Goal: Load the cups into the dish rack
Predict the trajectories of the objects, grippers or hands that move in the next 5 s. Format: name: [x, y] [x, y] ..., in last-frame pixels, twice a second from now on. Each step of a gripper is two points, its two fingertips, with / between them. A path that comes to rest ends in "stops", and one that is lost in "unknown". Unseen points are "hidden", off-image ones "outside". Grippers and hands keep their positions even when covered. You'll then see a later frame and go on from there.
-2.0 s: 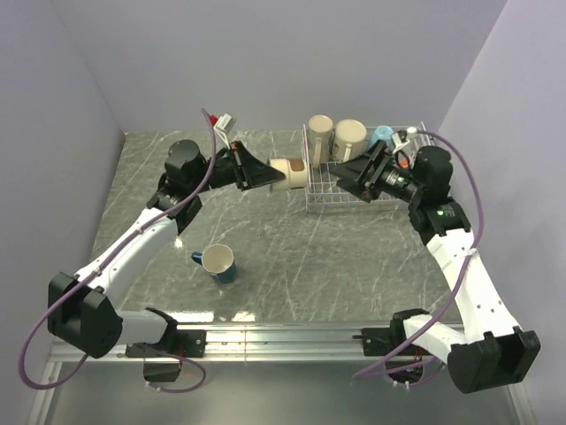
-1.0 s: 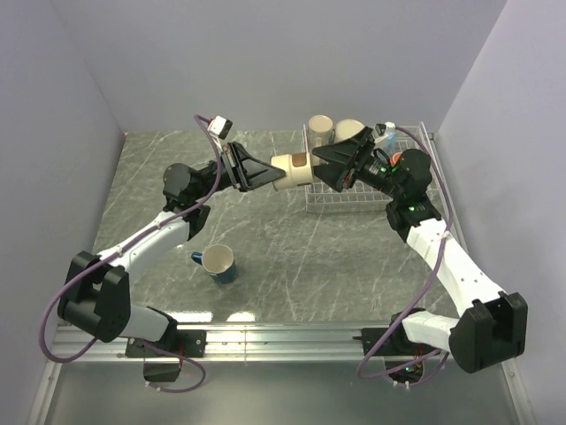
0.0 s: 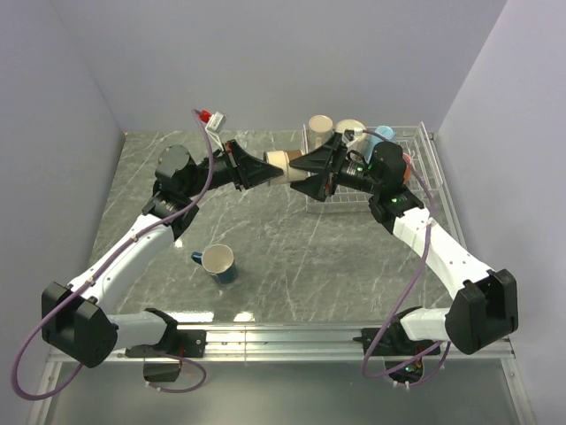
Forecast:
small cream cup with brown patch: [286, 166] [284, 159] [287, 153] [326, 160] [322, 178] [324, 187] [324, 186] [325, 183] stops
dark blue mug: [218, 264] [218, 264] [218, 264] [218, 264] [218, 264] [218, 264] [218, 264] [218, 264] [218, 264] [216, 264] [220, 235]
robot's left gripper: [282, 170]/[282, 170] [281, 165]/[281, 165] [275, 171]/[281, 175] [242, 198]/[263, 198] [225, 227]/[251, 222] [222, 233]/[247, 228] [223, 233]/[248, 228] [218, 244]/[244, 239] [219, 262]/[244, 257] [225, 268]/[237, 265] [230, 245]/[234, 245]
robot's right gripper: [290, 162]/[291, 183] [292, 151]/[289, 169] [294, 144]/[294, 161] [335, 136]/[349, 150] [317, 172]/[337, 178] [317, 182]/[338, 186] [317, 183]/[338, 187] [315, 178]/[341, 184] [322, 164]/[350, 172] [337, 193]/[366, 201] [341, 194]/[370, 202]

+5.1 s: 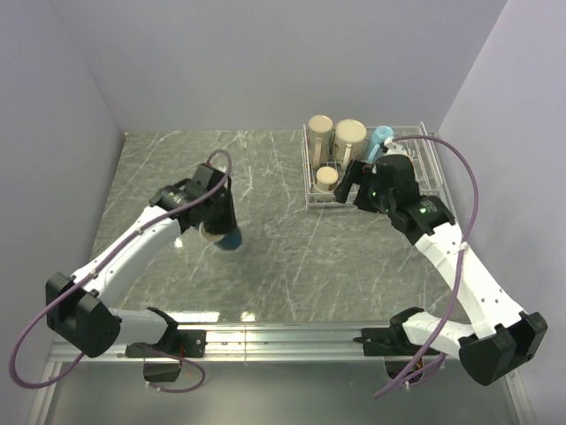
dark blue mug: [221, 231] [256, 189] [265, 182] [267, 184] [266, 185] [266, 183] [267, 187] [322, 163] [363, 159] [363, 169] [359, 177]
robot's left gripper: [235, 232]/[238, 232] [260, 188]/[262, 188] [267, 182]/[269, 182] [268, 183]/[268, 183] [267, 185]/[267, 185] [266, 183]/[267, 184] [258, 187]/[268, 188] [250, 192]/[265, 192] [249, 190]/[267, 190] [248, 191]/[268, 190] [242, 197]/[263, 194]
robot's right gripper: [336, 190]/[365, 198] [295, 178]/[307, 196] [291, 175]/[294, 198] [279, 171]/[278, 196] [271, 165]/[269, 191] [270, 167]/[268, 189] [270, 170]/[270, 192] [331, 142]/[335, 163] [361, 144]/[380, 159] [358, 160]/[380, 171] [355, 166]/[377, 175]

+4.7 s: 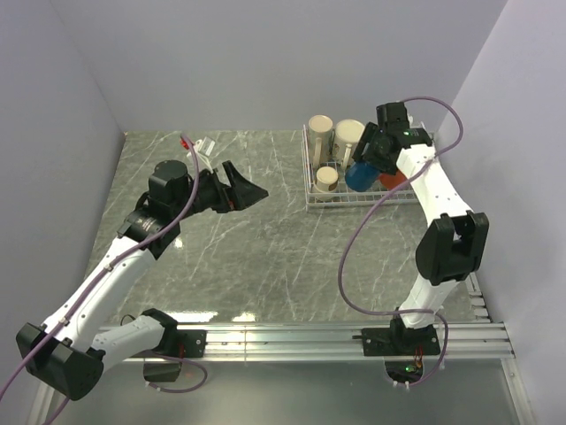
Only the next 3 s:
dark blue mug: [363, 174] [356, 181] stops
robot's left gripper: [247, 194]/[266, 192] [239, 197]/[260, 194] [238, 197]/[259, 193] [238, 197]/[259, 193] [238, 197]/[259, 194] [225, 182]/[250, 176] [205, 183]/[233, 174]
robot's right gripper: [357, 160]/[380, 170] [349, 170]/[371, 178] [349, 173]/[371, 181] [346, 170]/[371, 179] [346, 157]/[375, 167] [362, 213]/[391, 217] [389, 242]/[414, 250]

